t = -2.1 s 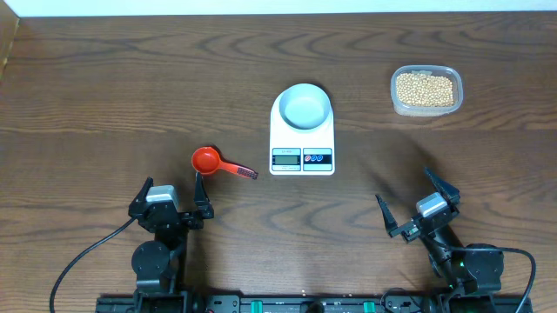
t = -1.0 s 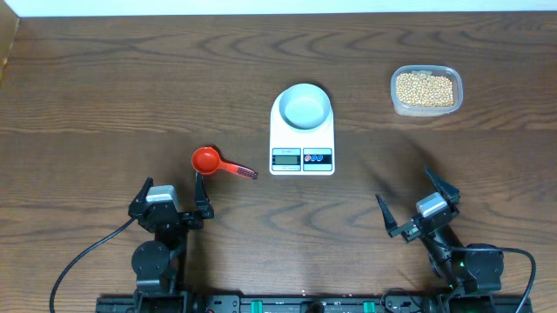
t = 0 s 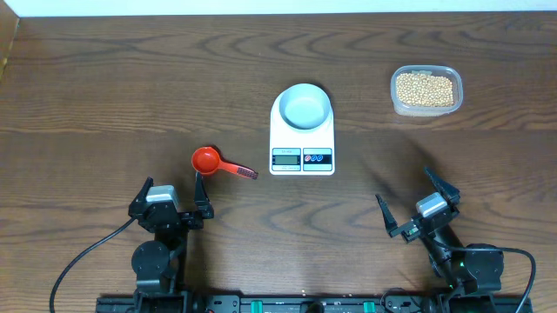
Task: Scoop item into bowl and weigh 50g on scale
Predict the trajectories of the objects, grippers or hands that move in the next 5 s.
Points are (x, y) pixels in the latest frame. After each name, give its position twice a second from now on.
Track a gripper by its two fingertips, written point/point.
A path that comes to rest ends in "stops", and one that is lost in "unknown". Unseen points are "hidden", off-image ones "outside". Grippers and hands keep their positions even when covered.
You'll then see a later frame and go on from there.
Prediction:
robot's left gripper: (153, 178)/(198, 175) (153, 178)/(199, 175) (152, 178)/(198, 174) (152, 178)/(198, 174) (145, 178)/(192, 172) (142, 168)/(189, 162) (138, 154)/(187, 148) (136, 149)/(185, 141) (148, 151)/(194, 142) (155, 158)/(198, 148) (157, 159)/(200, 150)

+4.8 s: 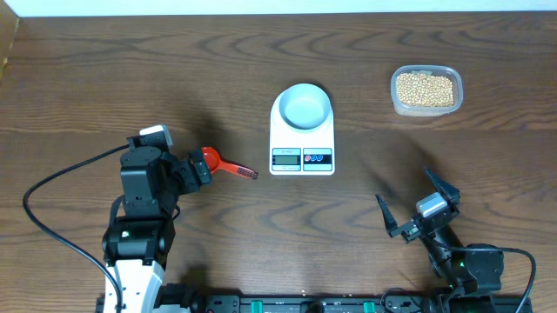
robot's left gripper: (156, 159)/(199, 149) (157, 159)/(200, 149) (161, 163)/(201, 150) (172, 178)/(201, 155) (182, 180)/(201, 158) (186, 178)/(200, 160) (181, 183)/(205, 153) (184, 178)/(201, 157) (187, 176)/(200, 159) (190, 174)/(200, 161) (198, 174)/(207, 165)

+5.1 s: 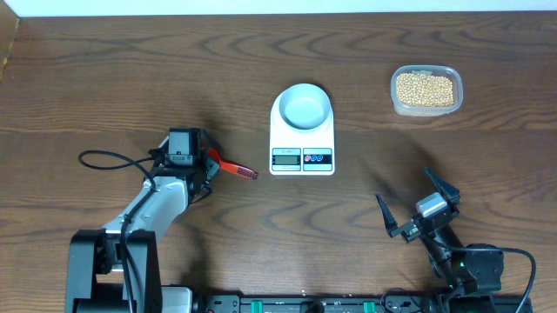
red measuring scoop: (219, 163) (221, 165) (220, 161) (210, 128) (206, 113) (206, 111) stops
robot's left gripper: (198, 174)/(205, 166) (201, 171)/(202, 170) (200, 165)/(201, 164) (188, 133)/(189, 132) (185, 117)/(186, 115) stops
robot's right gripper: (378, 194)/(421, 170) (378, 194)/(421, 170) (378, 194)/(421, 170) (378, 194)/(421, 170) (378, 194)/(421, 170) (378, 194)/(421, 170) (378, 194)/(421, 170) (382, 189)/(428, 165) (393, 175)/(442, 156) (388, 154)/(432, 136) (382, 158)/(421, 138)

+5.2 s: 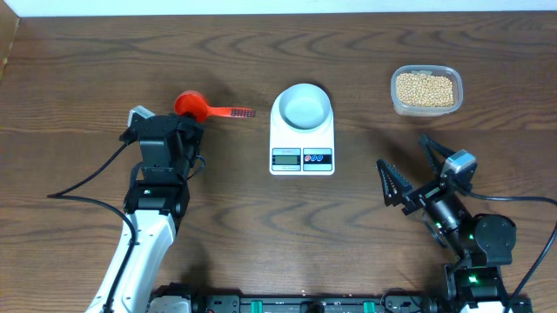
red measuring scoop: (207, 109) (207, 109) (207, 109) (211, 109) (229, 107) (256, 108) (269, 113) (284, 119) (292, 122) (294, 123) (296, 124)
robot's left gripper: (188, 115)/(189, 113) (188, 115)/(189, 113) (188, 114)/(189, 113) (194, 114)/(195, 113) (213, 110)/(214, 109) (241, 109)/(241, 108) (253, 113)/(254, 112) (269, 118)/(269, 117) (275, 120)/(276, 119) stops
robot's right gripper: (380, 160)/(418, 139) (391, 148)/(431, 135) (386, 122)/(419, 122) (374, 122)/(403, 114) (346, 113)/(368, 99) (316, 130)/(331, 115) (307, 139)/(316, 126) (304, 141)/(310, 132) (305, 140)/(309, 133) stops

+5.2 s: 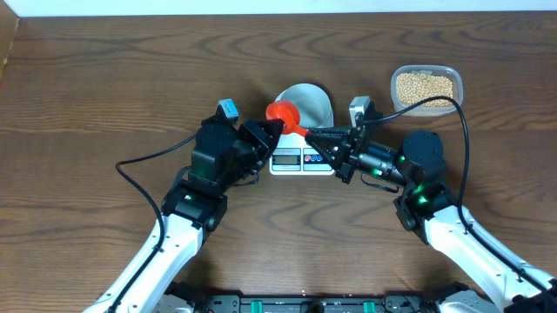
red measuring scoop: (297, 124) (296, 124) (299, 119) (316, 109) (336, 101) (375, 91) (405, 82) (407, 81) (409, 80) stops
robot's left gripper: (281, 122)/(282, 121) (281, 123)/(282, 122) (279, 126)/(284, 118) (274, 129)/(289, 115) (262, 139)/(281, 121) (267, 137)/(276, 131) (273, 150)/(275, 150) (295, 160)/(296, 160) (299, 152)/(300, 152) (310, 155)/(311, 156) (310, 154)/(311, 155)
robot's right gripper: (307, 136)/(309, 134) (309, 133)/(309, 133) (312, 128)/(312, 128) (327, 117)/(327, 117) (348, 107)/(348, 107) (384, 102)/(384, 102) (411, 95)/(411, 95) (412, 95)/(412, 95) (415, 93)/(415, 93) stops

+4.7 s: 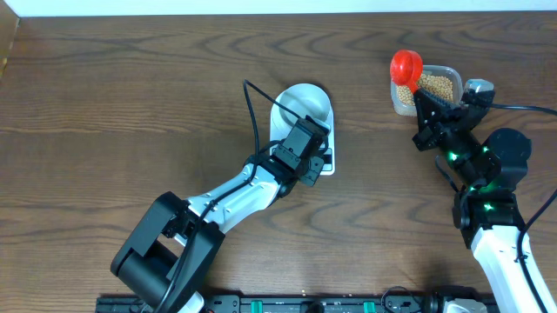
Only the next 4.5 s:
red measuring scoop: (412, 80) (412, 80) (412, 80) (414, 78) (417, 74) (435, 62) (435, 36) (417, 38) (415, 38) (412, 39)
robot's right gripper: (417, 93)/(417, 93) (417, 93)/(417, 93) (417, 93)/(417, 93) (417, 93)/(417, 93) (419, 91)/(419, 91) (439, 77)/(439, 77) (438, 50)/(438, 50) (420, 52)/(420, 52) (419, 52)/(419, 52) (415, 53)/(415, 53)

